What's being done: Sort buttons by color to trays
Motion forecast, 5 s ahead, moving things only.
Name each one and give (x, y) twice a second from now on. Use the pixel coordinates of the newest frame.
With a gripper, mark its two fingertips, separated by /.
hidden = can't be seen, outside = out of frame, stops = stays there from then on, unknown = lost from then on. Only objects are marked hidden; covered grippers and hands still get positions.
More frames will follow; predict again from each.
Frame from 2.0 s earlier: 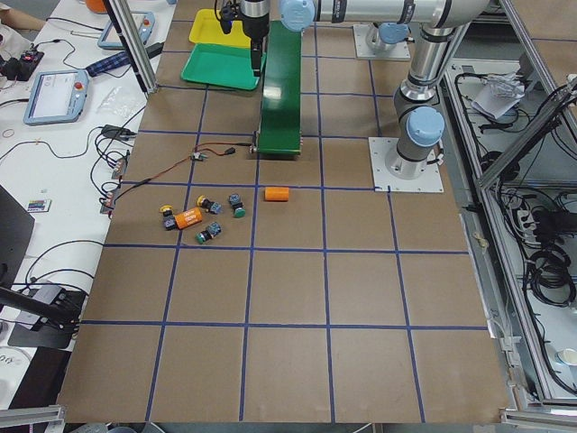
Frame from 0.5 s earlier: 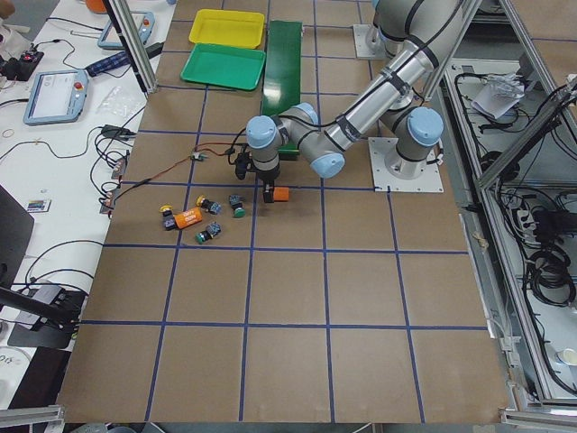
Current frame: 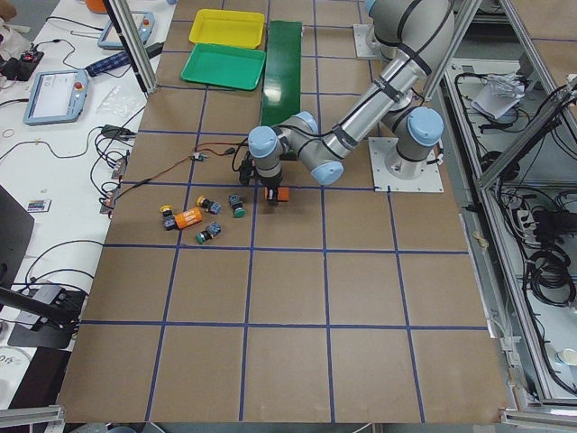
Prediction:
plain orange cylinder: (277, 194) (275, 171) (273, 147) (273, 130) (274, 129) (276, 128) hidden hidden hidden hidden (277, 108)
robot's left gripper: (276, 203)/(277, 187) (274, 193)/(273, 182) (273, 156)/(268, 146) (284, 130)/(275, 124) (291, 127)/(281, 123) (285, 129)/(275, 124) (284, 127)/(266, 117) (259, 151)/(250, 132) (230, 187)/(238, 165) (224, 209)/(241, 191) (232, 209)/(244, 196)

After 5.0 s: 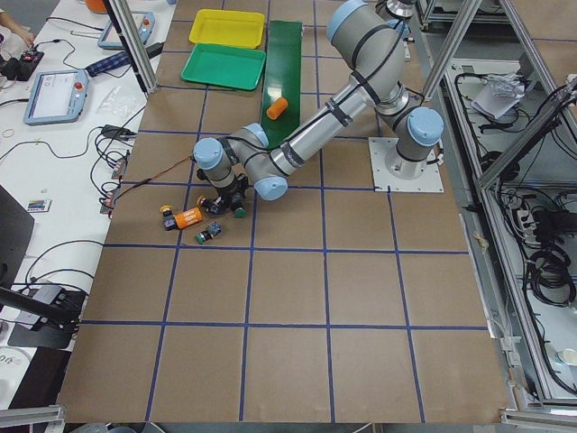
plain orange cylinder: (277, 108) (277, 105) (278, 101) (279, 97) (279, 94) (279, 92) hidden hidden (279, 83) (279, 80) (279, 77)
green push button: (236, 206) (250, 180) (264, 154) (278, 128) (279, 129) (280, 128) (280, 124) (280, 120) (281, 116) (281, 113) hidden
yellow push button: (209, 205) (209, 205) (209, 205) (209, 205) (209, 205) (209, 205) (209, 205) (209, 205) (209, 205) (210, 204) (224, 186)
robot's left gripper: (232, 209)/(244, 197) (241, 195)/(246, 185) (263, 158)/(263, 147) (279, 134)/(276, 125) (280, 136)/(278, 128) (273, 135)/(268, 117) (238, 149)/(239, 128) (213, 191)/(218, 169) (210, 211)/(214, 190) (212, 212)/(216, 194) (217, 201)/(219, 191)

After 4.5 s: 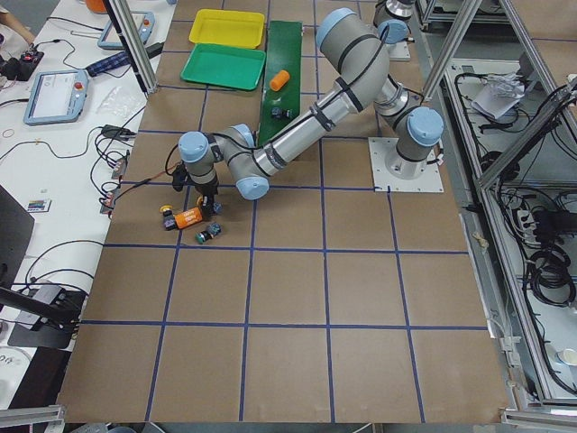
plain orange cylinder: (279, 80) (279, 77) (279, 75) hidden hidden hidden hidden (283, 62) (283, 59) (283, 57) (283, 54)
green push button: (281, 113) hidden hidden hidden hidden hidden hidden hidden (282, 88) (282, 86) (283, 83)
yellow push button: (209, 205) (223, 186) (239, 167) (263, 143) (282, 124) hidden hidden hidden (276, 117) (276, 113) (276, 110)
orange cylinder with white print: (188, 217) (188, 217) (188, 217) (188, 217) (188, 217) (188, 217) (188, 217) (188, 217) (188, 217) (188, 217) (199, 200)
robot's left gripper: (212, 212)/(216, 193) (217, 202)/(218, 192) (246, 169)/(246, 160) (279, 134)/(277, 125) (286, 130)/(284, 122) (280, 132)/(277, 120) (262, 140)/(258, 120) (235, 189)/(230, 167) (196, 217)/(193, 194) (193, 227)/(190, 204) (192, 226)/(190, 209)

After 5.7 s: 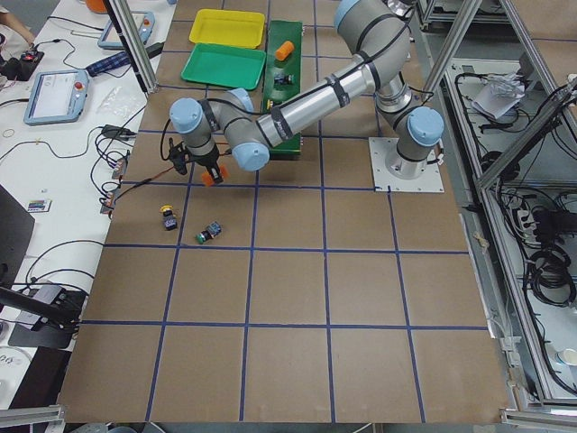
plain orange cylinder: (284, 51) (284, 48) (284, 45) (285, 43) (285, 41) hidden hidden hidden (286, 30) stops
green push button: (283, 79) hidden hidden hidden hidden hidden hidden hidden (281, 59) (265, 53) (249, 48)
yellow push button: (277, 106) (277, 102) hidden hidden hidden hidden hidden hidden (279, 82) (279, 79) (279, 76)
orange cylinder with white print: (214, 176) (253, 144) (264, 136) (274, 130) (279, 126) (280, 124) (280, 121) (280, 117) (280, 113) (280, 110) (280, 107)
green push button: (208, 233) (208, 233) (208, 233) (208, 233) (208, 233) (208, 233) (208, 233) (208, 233) (208, 232) (209, 226) (209, 219)
robot's left gripper: (220, 181)/(215, 170) (260, 147)/(251, 140) (282, 125)/(271, 121) (287, 123)/(276, 120) (289, 130)/(272, 126) (270, 130)/(253, 120) (243, 169)/(233, 151) (224, 206)/(216, 186) (215, 229)/(207, 208) (217, 236)/(210, 216) (215, 232)/(211, 222)
robot's right gripper: outside outside outside (295, 3)/outside (286, 21)/(290, 10) (284, 45)/(289, 33) (283, 57)/(289, 45) (284, 66)/(288, 53) (286, 64)/(288, 59) (272, 54)/(274, 48) (249, 43)/(250, 37)

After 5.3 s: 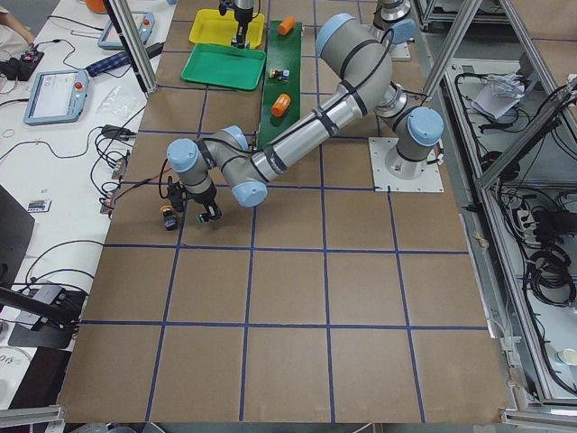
plain orange cylinder: (287, 25) (287, 23) (287, 21) (287, 18) (286, 16) (289, 15) (296, 13) (304, 11) stops
green push button: (240, 44) (240, 50) (240, 56) (240, 60) hidden hidden hidden (240, 60) stops
yellow push button: (279, 74) hidden hidden hidden hidden hidden hidden (280, 55) (280, 54) (272, 44) (259, 29)
orange cylinder with white print: (280, 105) (281, 102) (281, 99) (281, 96) (281, 92) (281, 89) (282, 86) (282, 83) (282, 80) (282, 78) (283, 75)
green push button: (209, 216) (231, 182) (252, 149) (269, 125) (275, 125) (279, 124) (279, 121) (279, 117) (279, 114) hidden hidden
yellow push button: (169, 217) (169, 217) (169, 217) (169, 217) (169, 217) (169, 217) (169, 217) (169, 217) (169, 217) (174, 206) (184, 187)
robot's left gripper: (218, 217)/(214, 208) (239, 166)/(236, 157) (263, 134)/(263, 125) (278, 130)/(278, 122) (281, 136)/(281, 121) (238, 145)/(242, 125) (193, 187)/(206, 166) (165, 215)/(184, 197) (163, 225)/(182, 207) (168, 224)/(181, 211) (180, 205)/(187, 194)
robot's right gripper: (242, 50)/(243, 45) (241, 58)/(243, 52) (245, 48)/(249, 36) (272, 23)/(276, 10) (281, 24)/(286, 10) (279, 38)/(283, 26) (279, 51)/(283, 39) (279, 59)/(282, 47) (283, 60)/(285, 53) (278, 54)/(279, 48) (258, 28)/(260, 23)

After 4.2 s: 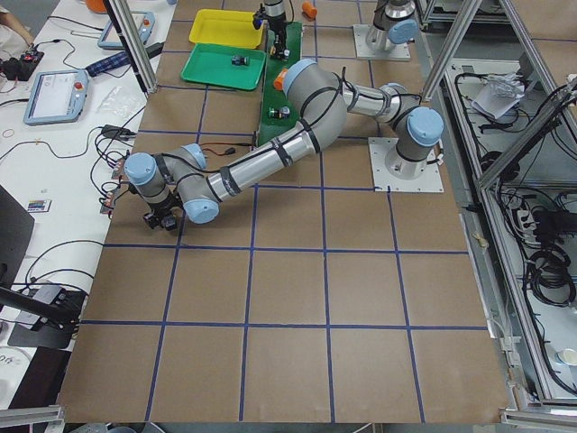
yellow push button: (279, 53) (267, 38) (254, 23) (243, 13) (240, 19) (240, 29) (240, 31) (240, 31) hidden hidden hidden
orange cylinder with white print: (282, 79) (283, 76) (283, 73) (283, 70) (283, 67) (284, 64) hidden hidden hidden hidden (285, 54)
green push button: (279, 113) hidden hidden hidden hidden hidden hidden hidden hidden hidden (281, 83)
yellow push button: (169, 217) (178, 198) (188, 179) (204, 159) (230, 142) (247, 130) (262, 121) (273, 120) (277, 120) stops
robot's left gripper: (163, 226)/(182, 208) (175, 218)/(183, 208) (185, 192)/(192, 181) (212, 164)/(217, 152) (235, 146)/(236, 135) (251, 136)/(251, 126) (267, 126)/(266, 117) (278, 126)/(277, 117) (282, 129)/(280, 120) (272, 123)/(270, 105) (261, 93)/(260, 75)
robot's right gripper: (283, 60)/(285, 54) (268, 43)/(270, 38) (253, 22)/(255, 17) (246, 22)/(247, 16) (243, 27)/(244, 21) (243, 25)/(245, 14) (247, 21)/(248, 8) (251, 17)/(252, 4) (253, 17)/(255, 5) (256, 15)/(257, 2) (273, 2)/outside

